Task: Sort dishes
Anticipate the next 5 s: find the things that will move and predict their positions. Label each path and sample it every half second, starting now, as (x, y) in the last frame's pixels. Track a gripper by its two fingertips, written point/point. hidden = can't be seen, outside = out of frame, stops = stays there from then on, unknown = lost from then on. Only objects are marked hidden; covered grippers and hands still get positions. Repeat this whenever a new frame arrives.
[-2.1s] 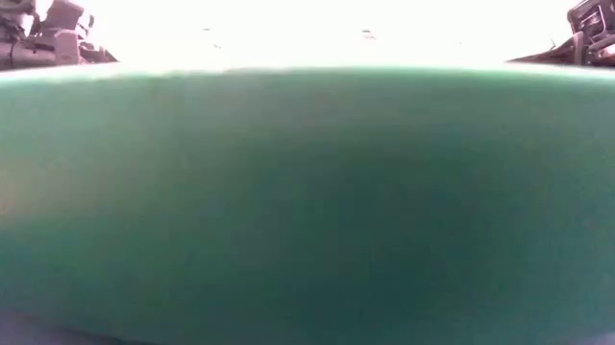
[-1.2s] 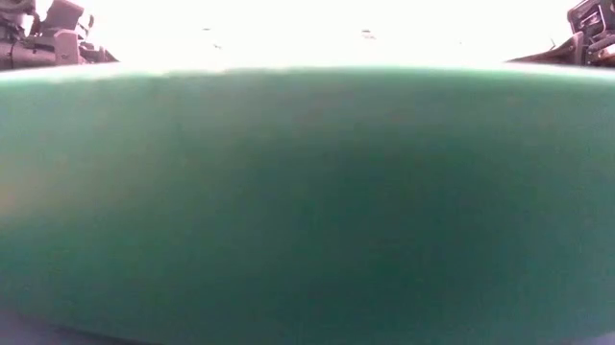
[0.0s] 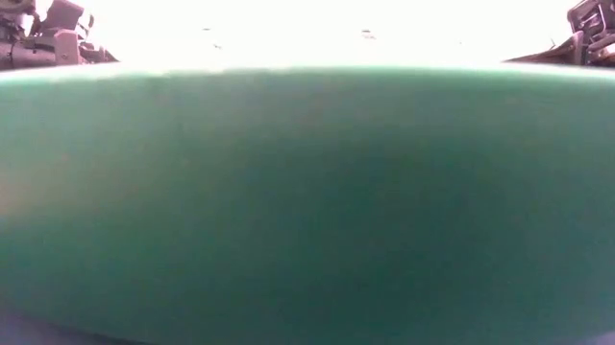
green plate: (312, 201) (312, 201) (312, 201) (312, 201) (312, 201) (312, 201) (312, 201) (312, 199) (310, 188) (307, 172) (307, 172)
left gripper: (135, 75)/(120, 81) (135, 75)/(120, 81) (138, 73)/(121, 80) (158, 59)/(120, 77) (136, 60)/(105, 76) (125, 72)/(96, 81) (125, 72)/(96, 81) (125, 72)/(96, 81) (125, 72)/(96, 81) outside outside
right gripper: (498, 64)/(513, 75) (524, 75)/(536, 79) outside outside (378, 109)/(422, 110) (331, 127)/(379, 132) (327, 141)/(374, 146) (328, 148)/(369, 152) (332, 144)/(365, 149) outside outside

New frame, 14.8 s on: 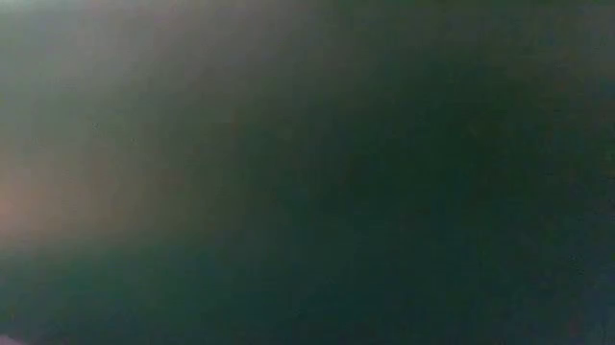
green plate: (307, 172) (307, 172) (307, 172) (307, 172) (307, 172) (308, 161) (309, 155) (307, 172) stops

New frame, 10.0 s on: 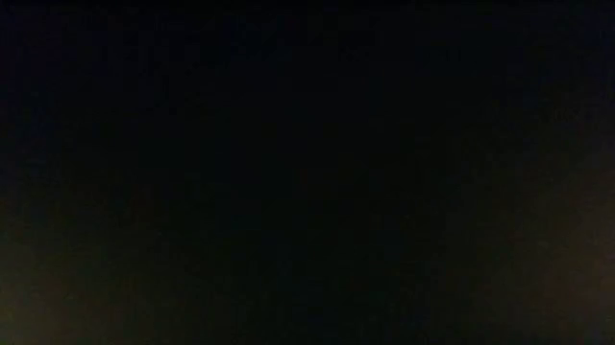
green plate: (307, 172) (307, 172) (307, 172) (307, 172) (307, 172) (307, 169) (232, 121) (201, 20) (248, 11) (294, 2) (312, 0)
blue plate: hidden hidden hidden hidden hidden hidden (154, 271) (139, 267) stops

